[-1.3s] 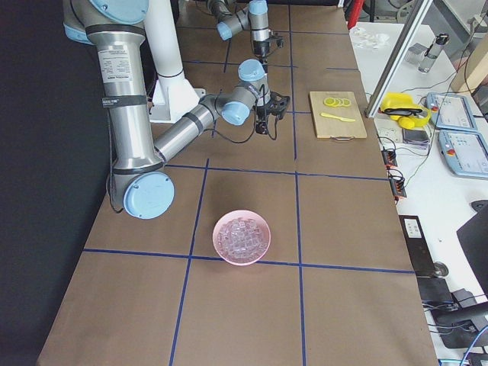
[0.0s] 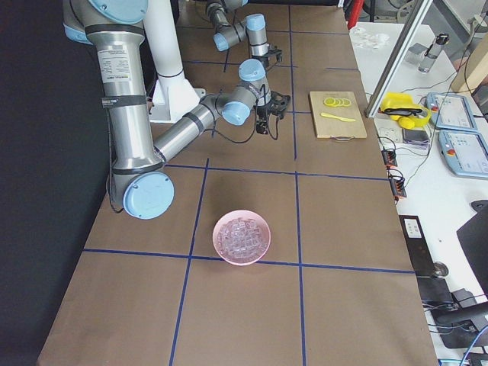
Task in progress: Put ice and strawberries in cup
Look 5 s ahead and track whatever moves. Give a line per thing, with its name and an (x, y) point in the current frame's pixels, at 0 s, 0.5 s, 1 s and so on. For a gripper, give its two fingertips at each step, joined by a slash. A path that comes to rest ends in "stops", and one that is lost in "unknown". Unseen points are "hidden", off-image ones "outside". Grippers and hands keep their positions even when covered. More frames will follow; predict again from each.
right gripper: (261, 134)/(262, 132) (274, 164)/(275, 161) (287, 194)/(287, 191) (290, 235)/(290, 232) (290, 261)/(291, 257) stops
left gripper: (262, 84)/(263, 82) (267, 54)/(268, 52) (271, 24)/(273, 23) outside outside outside outside outside outside outside outside

